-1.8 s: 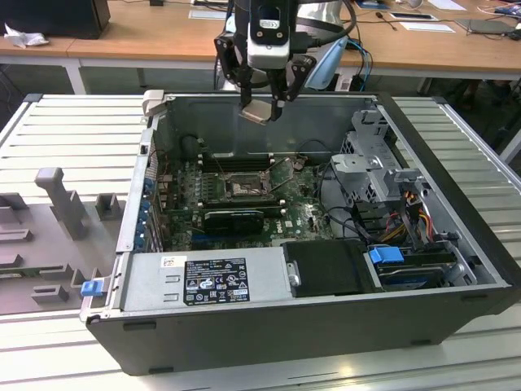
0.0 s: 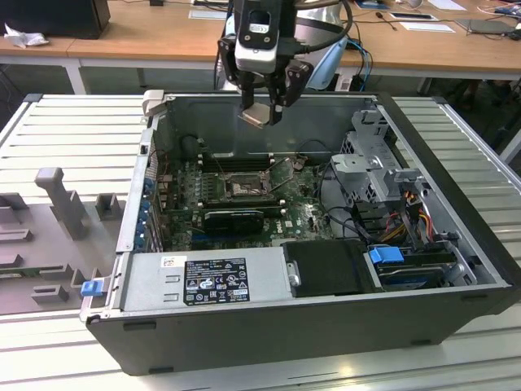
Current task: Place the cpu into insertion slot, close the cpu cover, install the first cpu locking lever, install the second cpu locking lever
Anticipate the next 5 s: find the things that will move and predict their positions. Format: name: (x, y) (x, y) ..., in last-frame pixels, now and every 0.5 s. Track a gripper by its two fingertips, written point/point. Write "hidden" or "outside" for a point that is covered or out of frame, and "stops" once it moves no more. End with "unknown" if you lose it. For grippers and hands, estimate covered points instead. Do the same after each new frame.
silver square CPU chip: (257, 115) (258, 115) (258, 116) (258, 116) (258, 117) (259, 118) (259, 120) (259, 122) (259, 124) (260, 127) (260, 132)
gripper: (273, 123)/(250, 112) (273, 124)/(251, 112) (273, 125)/(252, 112) (273, 127)/(254, 113) (272, 128)/(255, 113) (272, 130)/(257, 114) (270, 132)/(257, 116) (269, 134)/(257, 117) (268, 135)/(258, 119) (267, 140)/(259, 123) (265, 146)/(260, 129)

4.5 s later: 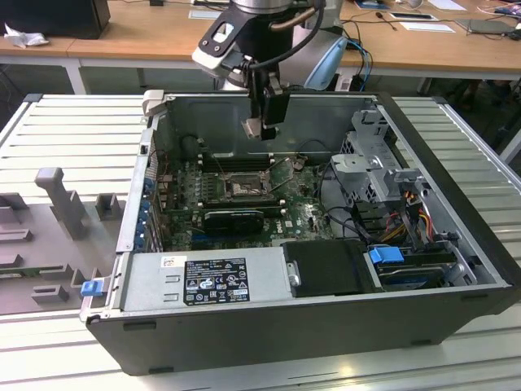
silver square CPU chip: (260, 127) (260, 132) (259, 138) (259, 143) (258, 147) (258, 151) (256, 157) (255, 162) (255, 165) (254, 167) (254, 170)
gripper: (267, 140)/(259, 123) (265, 146)/(260, 129) (264, 151)/(260, 133) (262, 156)/(260, 139) (261, 159)/(260, 141) (260, 164)/(258, 147) (258, 170)/(257, 152) (257, 173)/(256, 156) (256, 177)/(256, 159) (257, 180)/(254, 162) (256, 184)/(253, 167)

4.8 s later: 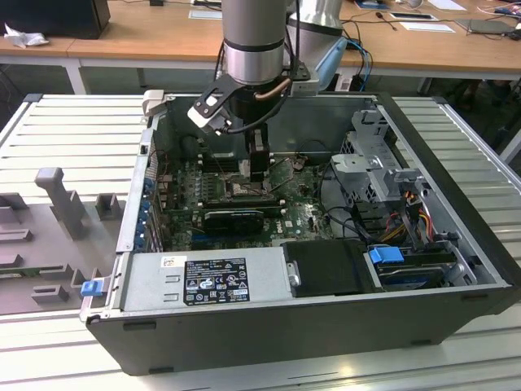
silver square CPU chip: (254, 169) (253, 171) (252, 173) (251, 175) (250, 177) (249, 179) (248, 180) stops
gripper: (256, 182)/(254, 164) (255, 187)/(253, 169) (254, 188)/(252, 170) (252, 187)/(250, 170) (250, 189)/(248, 172) (249, 191)/(247, 174) (248, 192)/(246, 176) (248, 194)/(246, 178) stops

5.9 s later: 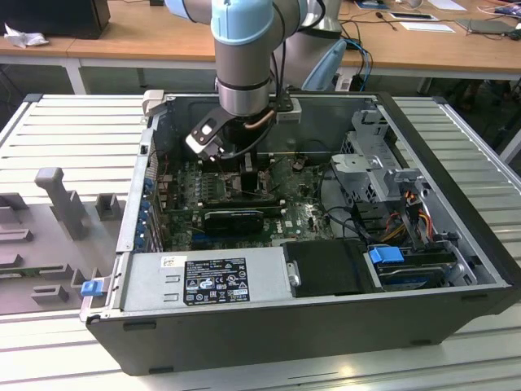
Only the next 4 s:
gripper: (248, 197)/(246, 178) (248, 191)/(247, 179) (247, 185)/(247, 183) (247, 183)/(247, 183) stops

